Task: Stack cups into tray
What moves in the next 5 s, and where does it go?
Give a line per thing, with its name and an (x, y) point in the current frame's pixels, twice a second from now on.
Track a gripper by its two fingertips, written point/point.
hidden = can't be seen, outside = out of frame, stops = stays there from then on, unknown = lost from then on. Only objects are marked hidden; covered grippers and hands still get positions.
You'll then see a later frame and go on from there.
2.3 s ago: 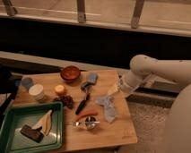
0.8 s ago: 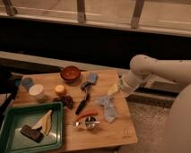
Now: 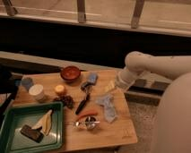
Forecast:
robot's right gripper: (108, 92)/(124, 91) (91, 81)/(107, 78) (73, 73)/(89, 69) (72, 73)/(88, 69) (62, 74)/(77, 69) (45, 73)/(60, 68) (36, 73)/(51, 67) (33, 74)/(48, 68) (25, 77)/(40, 70) (31, 77)/(46, 70) (31, 77)/(45, 71)

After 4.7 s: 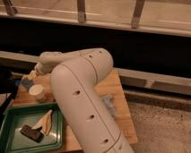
blue plastic cup: (28, 84) (28, 84) (28, 84) (27, 84) (27, 84) (27, 84) (25, 86) (24, 86) (25, 81) (33, 74) (40, 74)
robot's right gripper: (31, 77)/(46, 70) (31, 77)/(45, 71) (27, 77)/(42, 71) (27, 79)/(42, 73) (26, 81)/(40, 74) (24, 81)/(39, 76) (28, 81)/(33, 79) (30, 81)/(31, 80) (32, 77)/(33, 77) (39, 70)/(40, 69) (47, 69)/(48, 69)

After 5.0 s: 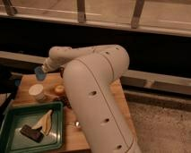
blue plastic cup: (40, 74) (41, 76) (39, 78) (35, 81) (33, 82) (39, 90) (39, 90) (39, 90) (37, 90) (35, 90) (33, 89)
white paper cup: (37, 92) (37, 92) (37, 92) (37, 92) (37, 92) (39, 91) (39, 91) (39, 91) (38, 91) (36, 91) (34, 91)
robot's right gripper: (47, 69)/(48, 69) (47, 71)/(48, 71) (45, 74)/(46, 74) (39, 78)/(44, 75) (33, 81)/(46, 75) (33, 82)/(46, 76) (33, 82)/(46, 76) (34, 85)/(47, 79) (35, 88)/(48, 83) (39, 88)/(44, 86) (40, 87)/(41, 86)

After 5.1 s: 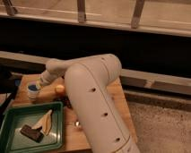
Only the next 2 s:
blue plastic cup: (33, 89) (34, 84) (39, 85) (42, 88) (41, 89)
white paper cup: (33, 90) (34, 86) (39, 86) (42, 90) (42, 90)
robot's right gripper: (40, 86)/(41, 86) (40, 80)/(41, 79) (47, 80)/(48, 80) (49, 85)/(50, 84) (49, 85)/(50, 84)

